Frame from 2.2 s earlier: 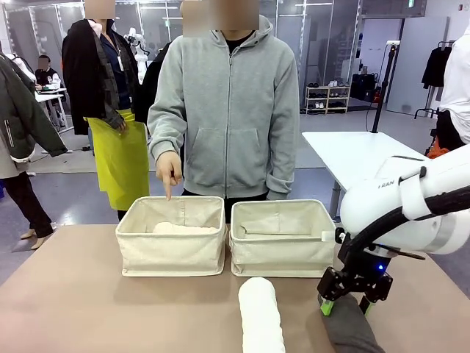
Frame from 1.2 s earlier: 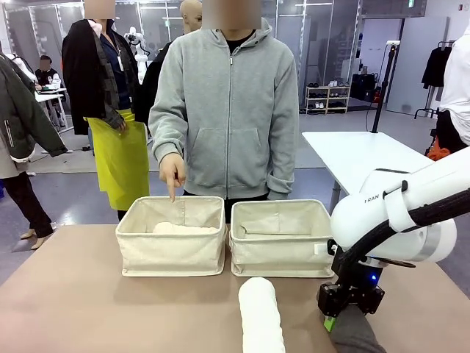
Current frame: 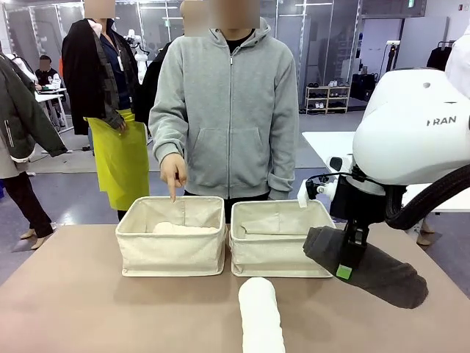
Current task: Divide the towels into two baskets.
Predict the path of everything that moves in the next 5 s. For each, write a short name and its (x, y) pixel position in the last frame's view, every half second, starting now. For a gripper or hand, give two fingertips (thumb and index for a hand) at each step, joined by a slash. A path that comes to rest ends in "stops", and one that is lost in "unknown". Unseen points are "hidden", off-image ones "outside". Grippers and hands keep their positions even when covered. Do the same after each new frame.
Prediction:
dark gray rolled towel: (364, 266) (360, 262) (310, 233) (229, 197) (194, 200) (178, 206) (174, 213) (172, 221) stops
robot's right gripper: (343, 259)/(341, 275) (343, 260)/(341, 275) (280, 224)/(284, 241) (213, 194)/(219, 210) (182, 198)/(188, 213) (167, 202)/(171, 216) (165, 208)/(167, 224) (167, 209)/(168, 231) stops

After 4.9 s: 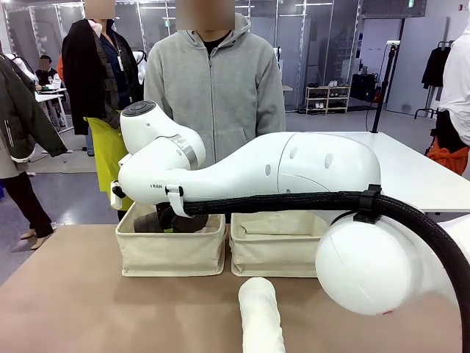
human hand on the left: outside outside (172, 215)/(166, 227) (173, 215)/(167, 227) (175, 214)/(169, 226) (177, 214)/(172, 226) (179, 213)/(173, 225) (183, 213)/(177, 225) (192, 213)/(186, 225) (203, 213)/(197, 225) (204, 212)/(198, 224)
human hand on the right: outside outside (258, 217)/(263, 229) (258, 217)/(263, 229) (258, 216)/(264, 229) (260, 215)/(265, 228) (261, 215)/(266, 227) (264, 215)/(270, 227) (270, 210)/(275, 222) (270, 185)/(273, 197) (272, 183)/(278, 198)
robot's right gripper: (166, 205)/(168, 229) (167, 202)/(167, 226) (186, 183)/(181, 203) (228, 203)/(218, 217) (271, 212)/(258, 209) (341, 245)/(331, 230) (405, 234)/(404, 209) outside outside outside outside

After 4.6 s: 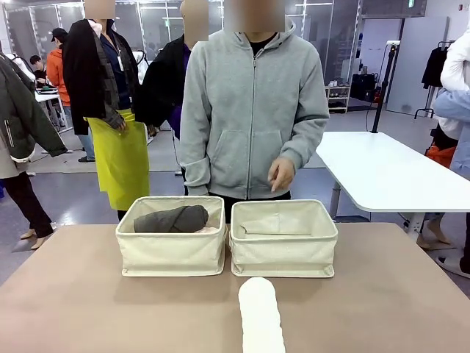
human hand on the left: (206, 213)/(200, 225) (203, 212)/(198, 224) (201, 211)/(195, 223) (190, 212)/(184, 224) (179, 213)/(173, 225) (175, 214)/(169, 226) (175, 214)/(170, 226) (178, 214)/(172, 226) stops
human hand on the right: (269, 180)/(272, 192) (272, 184)/(279, 200) (275, 188)/(286, 208) (272, 188)/(284, 208) (269, 188)/(282, 209) (265, 187)/(278, 209) (266, 189)/(279, 210) (268, 189)/(281, 210) stops
robot's right gripper: outside outside outside (440, 253)/(428, 225) (354, 273)/(322, 254) (325, 306)/(287, 294) (297, 323)/(258, 315) (279, 319)/(243, 312) (275, 325)/(238, 319) (282, 318)/(245, 320) (280, 323)/(244, 323)

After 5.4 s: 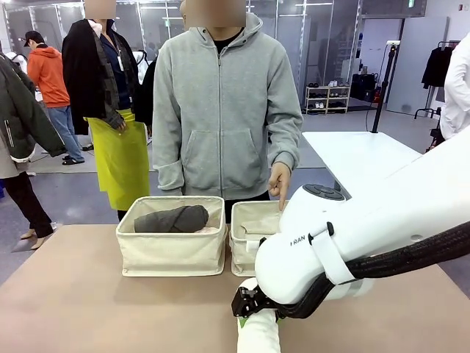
white rolled towel: (258, 323) (258, 323) (280, 295) (297, 283) (307, 278) (297, 250) (281, 210) (280, 209) (279, 208) (278, 216) (277, 227)
human hand on the left: (181, 214)/(175, 226) (181, 214)/(175, 226) (180, 214)/(174, 226) (180, 214)/(174, 226) (179, 214)/(173, 226) (178, 214)/(172, 226) (177, 214)/(171, 226) (175, 215)/(169, 227) (173, 215)/(167, 227) (168, 217)/(163, 228) (163, 218)/(158, 230)
human hand on the right: (269, 189)/(281, 210) (268, 188)/(280, 210) (268, 188)/(279, 210) (267, 188)/(278, 210) (266, 188)/(278, 210) (266, 188)/(277, 210) (265, 188)/(276, 209) (264, 189)/(273, 209) (262, 190)/(270, 208) outside outside
robot's right gripper: (267, 328)/(245, 327) (261, 326)/(249, 326) (271, 295)/(257, 298) (291, 279)/(287, 290) (297, 280)/(294, 293) (286, 243)/(285, 255) (270, 205)/(273, 213) (270, 204)/(274, 211) (271, 206)/(274, 213) (271, 219)/(274, 225) (270, 223)/(276, 235)

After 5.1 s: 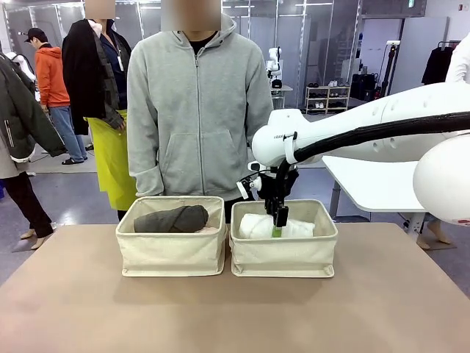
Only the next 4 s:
human hand on the left: (162, 218)/(157, 230) (165, 218)/(160, 229) (169, 217)/(163, 229) (172, 216)/(166, 228) (174, 215)/(168, 227) (177, 215)/(171, 227) stops
robot's right gripper: (270, 224)/(275, 234) (269, 218)/(276, 231) (269, 219)/(276, 231) (269, 219)/(276, 231) (277, 207)/(283, 218) (329, 202)/(334, 208) (407, 222)/(410, 216) outside (465, 283)/outside

